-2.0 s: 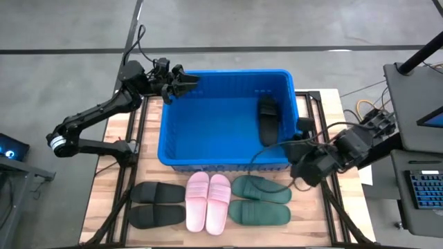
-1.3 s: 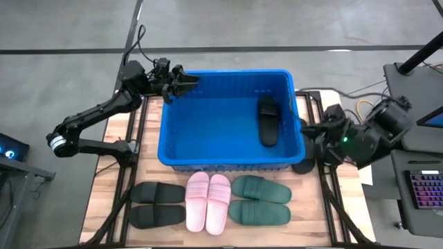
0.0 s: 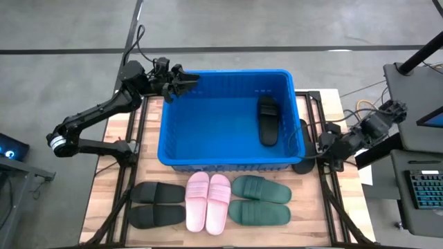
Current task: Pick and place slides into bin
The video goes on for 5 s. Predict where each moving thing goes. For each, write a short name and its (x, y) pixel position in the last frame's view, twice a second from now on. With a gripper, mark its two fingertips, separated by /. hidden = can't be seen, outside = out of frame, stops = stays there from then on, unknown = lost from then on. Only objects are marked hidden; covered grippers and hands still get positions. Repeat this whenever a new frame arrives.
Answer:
robot's right gripper: (318, 157)/(318, 151) (315, 167)/(314, 157) (309, 152)/(310, 142) (328, 138)/(323, 129) (363, 156)/(346, 147) (353, 137)/(340, 127) (346, 173)/(329, 161) (315, 143)/(306, 132) (299, 114)/(297, 104) (304, 90)/(313, 86) (309, 112)/(318, 111)

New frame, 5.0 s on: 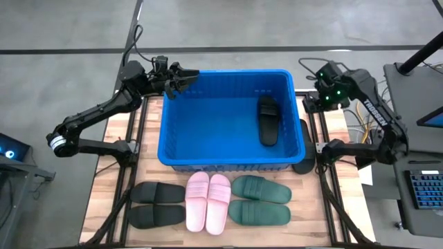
robot's right gripper: (309, 112)/(318, 111) (306, 112)/(315, 113) (303, 115)/(311, 117) (315, 108)/(322, 110) (311, 122)/(318, 122) (305, 131)/(312, 131) (308, 135)/(314, 135) (305, 137)/(311, 137) (302, 139)/(306, 139) (300, 142)/(304, 141) (298, 146)/(302, 144)

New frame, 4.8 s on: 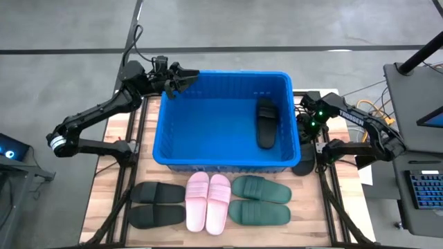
black slide sandal: (301, 149) (300, 154) (300, 160) (300, 161) (300, 162) (300, 163) stops
blue plastic bin: (227, 121) (224, 122) (219, 122) (217, 122) (215, 122) stops
black slide sandal: (267, 122) (264, 124) (260, 125) (259, 125) stops
robot's right gripper: (299, 144)/(303, 143) (298, 151)/(301, 149) (298, 159)/(300, 156) (301, 163)/(302, 159) (297, 161)/(299, 155) (295, 162)/(296, 154) (295, 164)/(296, 156) (294, 167)/(294, 159) (294, 172)/(294, 164) (295, 170)/(296, 162) (296, 173)/(297, 167)

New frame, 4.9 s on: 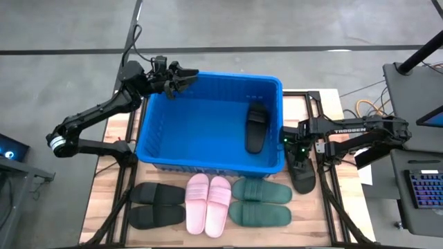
black slide sandal: (300, 166) (301, 166) (303, 167) (304, 167) (304, 167) (304, 167) (304, 167) (305, 168) (307, 169) (311, 163) (310, 153)
robot's right gripper: (296, 173)/(297, 166) (298, 175)/(298, 171) (299, 172)/(299, 172) (302, 164)/(302, 164) (305, 161)/(305, 160) (310, 172)/(311, 165) (302, 169)/(302, 158) (305, 176)/(303, 168) (307, 173)/(307, 173) (305, 169)/(305, 169) (307, 162)/(307, 162)

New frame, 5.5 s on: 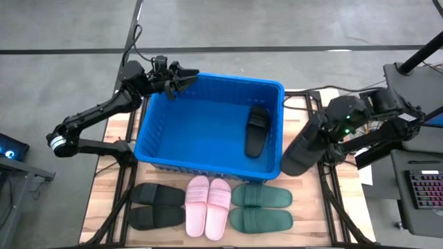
black slide sandal: (307, 143) (284, 101) (261, 81) (249, 77) (244, 75) (241, 72) (234, 67) (224, 62) (225, 77) (228, 91) (232, 97)
robot's left gripper: (198, 71)/(197, 76) (197, 69)/(197, 74) (198, 67)/(196, 73) (208, 71)/(207, 79) (215, 71)/(213, 78) (213, 72)/(212, 73) (205, 65)/(205, 66) (189, 58)/(189, 59) (189, 63)/(189, 63) (199, 88)/(199, 88) (204, 89)/(203, 88)
robot's right gripper: (308, 150)/(308, 150) (279, 103)/(279, 103) (252, 84)/(253, 83) (242, 80)/(242, 79) (235, 78)/(235, 78) (235, 77)/(235, 77) (241, 74)/(245, 70) (283, 71)/(287, 66) (293, 70)/(297, 66) (261, 85)/(262, 75) (240, 98)/(238, 89)

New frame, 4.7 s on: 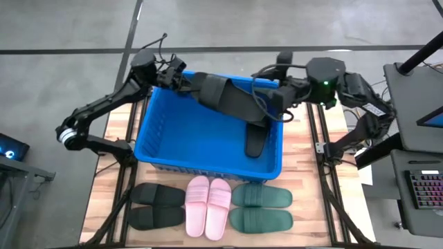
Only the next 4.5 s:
robot's right gripper: (251, 89)/(251, 78) (235, 100)/(232, 92) (229, 100)/(226, 93) (234, 83)/(234, 75) (232, 89)/(232, 80) (231, 92)/(231, 82) (233, 84)/(234, 75) (233, 79)/(234, 71) (229, 82)/(230, 75) (224, 76)/(224, 75)

